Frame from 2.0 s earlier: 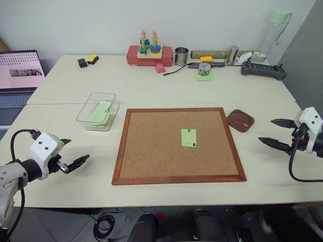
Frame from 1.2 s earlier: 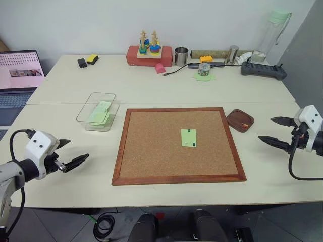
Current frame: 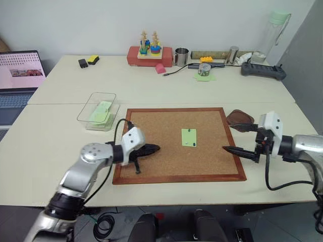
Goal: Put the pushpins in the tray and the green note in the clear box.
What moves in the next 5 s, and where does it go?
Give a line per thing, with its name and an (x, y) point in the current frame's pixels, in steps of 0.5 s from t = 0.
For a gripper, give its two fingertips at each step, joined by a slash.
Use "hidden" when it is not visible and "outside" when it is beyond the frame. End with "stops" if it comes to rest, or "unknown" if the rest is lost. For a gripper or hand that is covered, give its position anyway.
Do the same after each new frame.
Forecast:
green pushpin: (189, 130) (191, 130) (190, 130) (190, 128) (189, 126) (202, 112) (235, 115) (243, 115) hidden (243, 115) (243, 115)
left gripper: (159, 147)/(160, 148) (169, 146)/(169, 147) stops
right gripper: (229, 126)/(223, 147) (197, 116)/(190, 134) (191, 120)/(185, 135) (189, 123)/(186, 131) (188, 124)/(187, 126) (201, 111)/(201, 112) (235, 114)/(233, 116) (246, 112)/(237, 117) (223, 119)/(213, 133) (197, 134)/(192, 148) (194, 143)/(193, 146)

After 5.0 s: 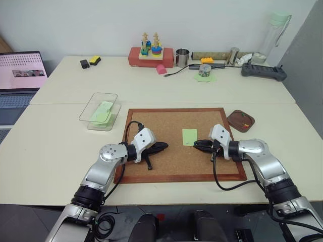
green paper note: (190, 138) (190, 137) (189, 138) (189, 138) (189, 138) (189, 138) (189, 138) (188, 137) (186, 131) (184, 128) (178, 127)
blue pushpin: (195, 144) (195, 143) (204, 125) (239, 120) stops
white pushpin: (187, 143) (187, 143) (187, 143) (187, 143) (187, 143) (186, 143) (186, 143) (185, 142) (183, 138) (182, 138) (178, 139)
left gripper: (168, 145)/(168, 146) (168, 145)/(168, 146) (168, 145)/(168, 146) (168, 145)/(168, 146) (168, 145)/(168, 146) (167, 145)/(168, 146) (167, 145)/(168, 146) (166, 144)/(167, 146) (164, 142)/(166, 143) (162, 133)/(167, 135) (172, 127)/(177, 127)
right gripper: (194, 143)/(193, 146) (194, 141)/(194, 143) (203, 124)/(203, 125) (240, 119)/(238, 122) (241, 112)/(230, 119) (192, 134)/(187, 147) (186, 137)/(182, 145) (184, 140)/(183, 143) (182, 136)/(181, 140) (181, 136)/(180, 140) (176, 137)/(176, 140)

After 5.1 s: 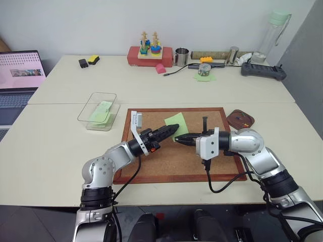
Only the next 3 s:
green paper note: (177, 127) (175, 129) (169, 129) (166, 125) (163, 121) (138, 110) (99, 93)
white pushpin: (177, 139) (176, 141) (185, 125) (213, 119) (234, 121) hidden hidden
left gripper: (174, 126)/(179, 126) (174, 126)/(178, 126) (169, 126)/(172, 126) (165, 123)/(169, 122) (162, 119)/(165, 118) (137, 109)/(141, 108) (98, 95)/(102, 93)
right gripper: (175, 138)/(175, 141) (174, 139)/(174, 142) (184, 123)/(184, 126) (212, 118)/(211, 121) (234, 118)/(232, 122) (225, 110)/(218, 120) (198, 101)/(193, 120)

